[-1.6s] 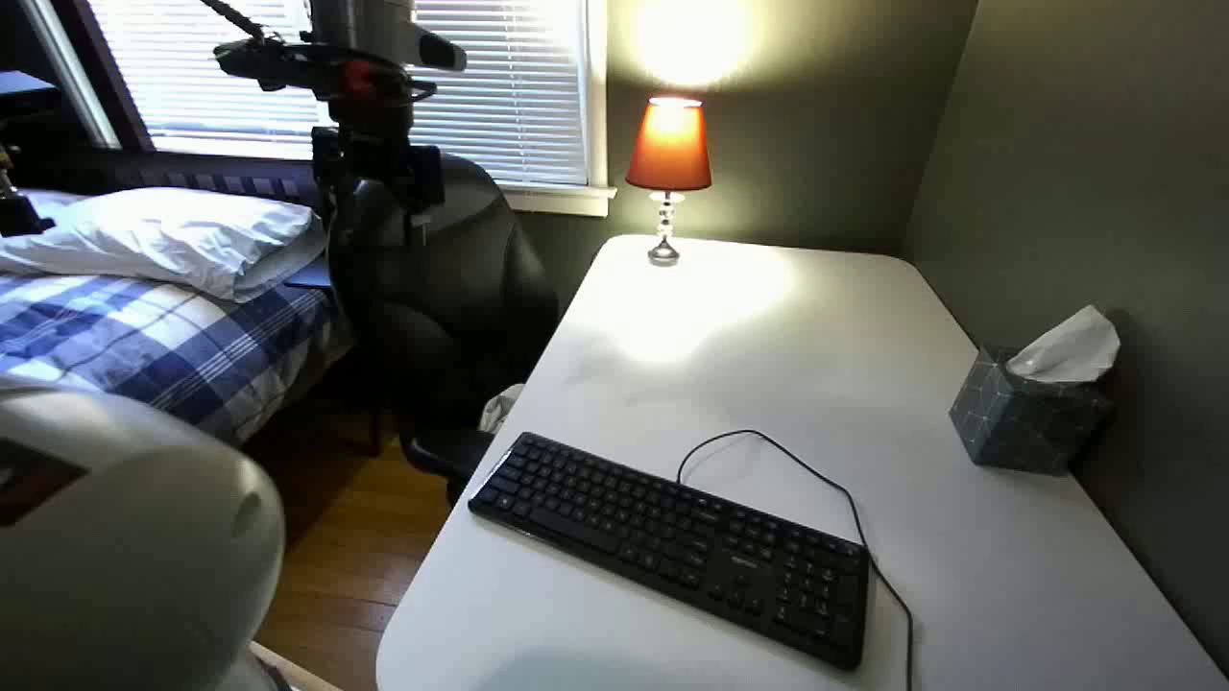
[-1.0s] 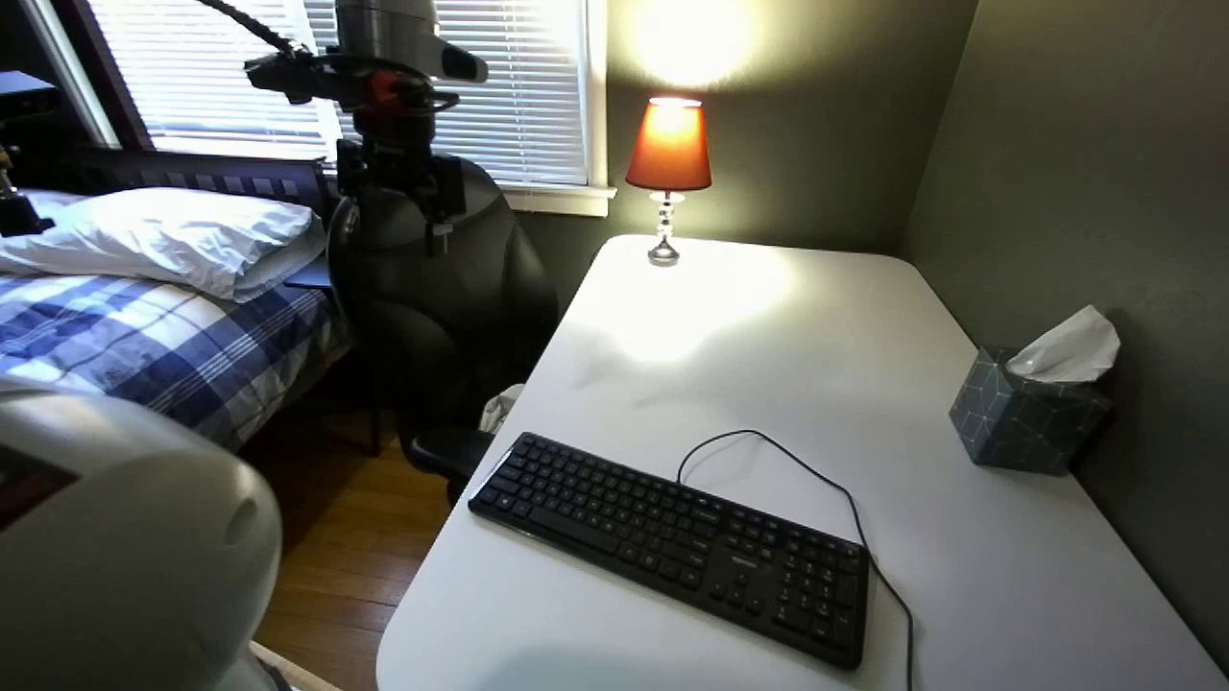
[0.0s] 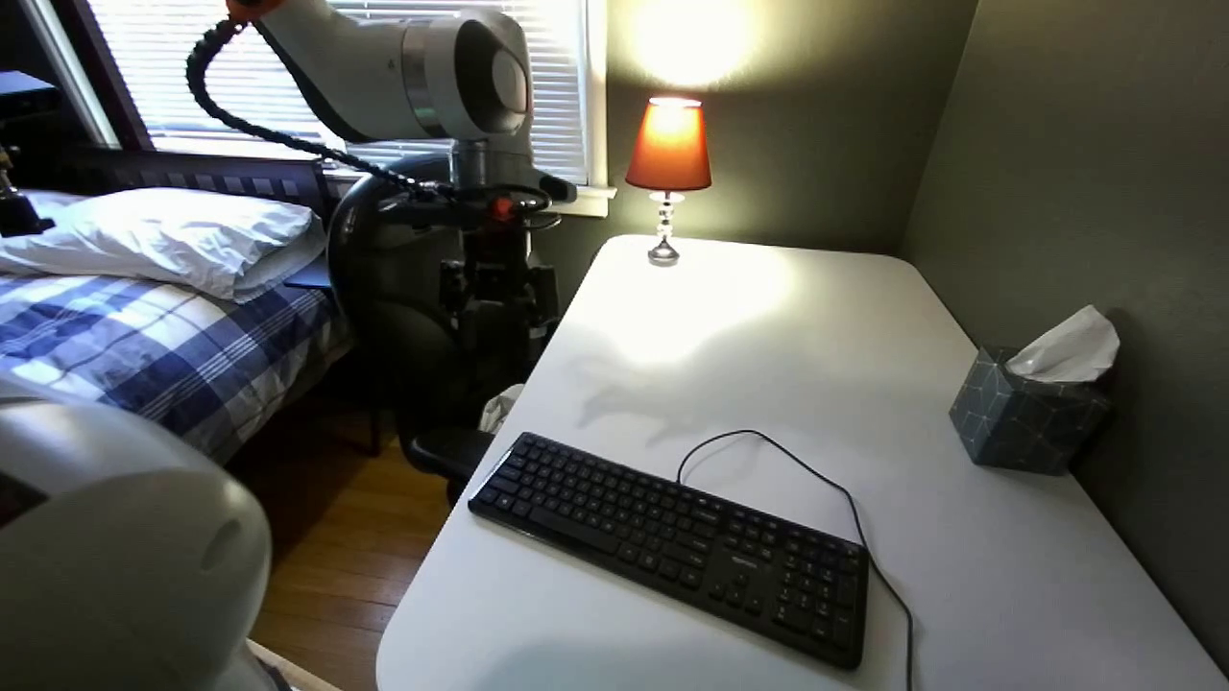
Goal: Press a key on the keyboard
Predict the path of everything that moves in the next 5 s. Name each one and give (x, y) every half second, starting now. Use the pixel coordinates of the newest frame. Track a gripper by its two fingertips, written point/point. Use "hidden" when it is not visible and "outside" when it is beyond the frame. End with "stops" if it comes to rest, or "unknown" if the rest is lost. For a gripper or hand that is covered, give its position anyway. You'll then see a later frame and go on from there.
gripper: (532, 357)/(472, 349) (538, 380)/(478, 374) (547, 387)/(483, 385) (551, 414)/(495, 412) (524, 446)/(507, 444) (514, 452)/(513, 452) (518, 454)/(518, 454) (520, 457)/(520, 457) (525, 457)/(524, 457) stops

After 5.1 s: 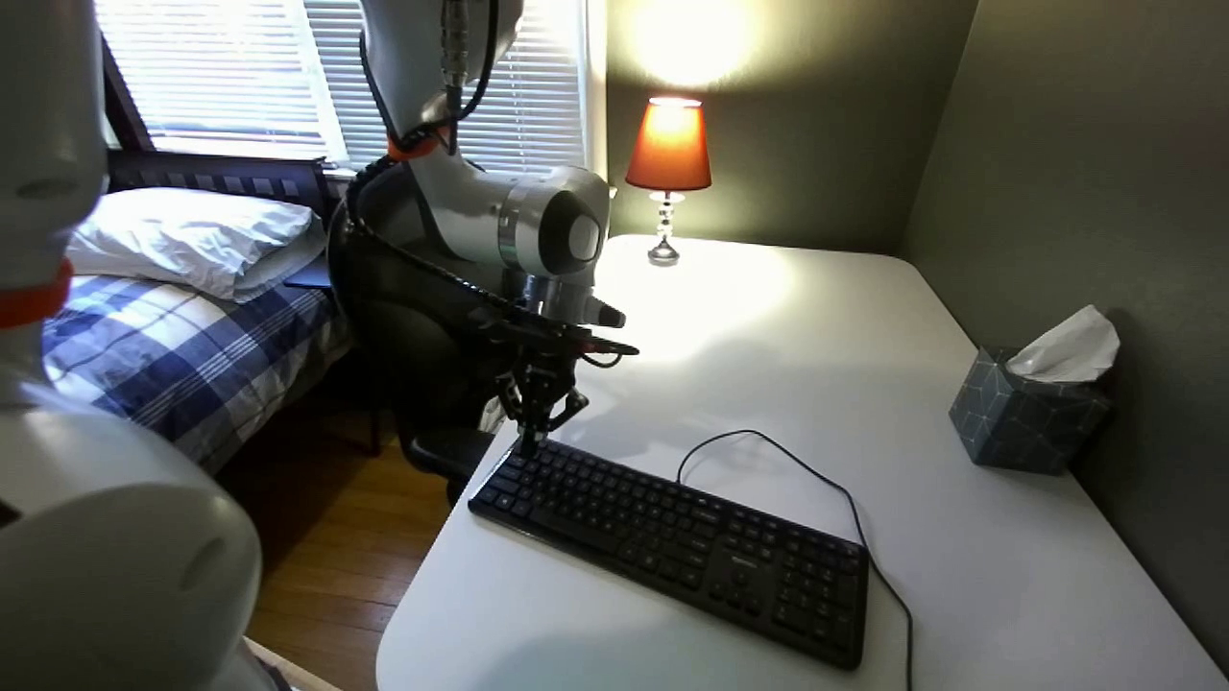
gripper: (531, 456)/(530, 456) (532, 455)/(531, 455) (533, 455)/(532, 455) (533, 455)/(532, 455) (533, 455)/(532, 455) (533, 455)/(532, 455) (533, 455)/(532, 455) (530, 448)/(530, 447) (537, 436)/(521, 431) (559, 424)/(511, 407) (567, 413)/(512, 388)

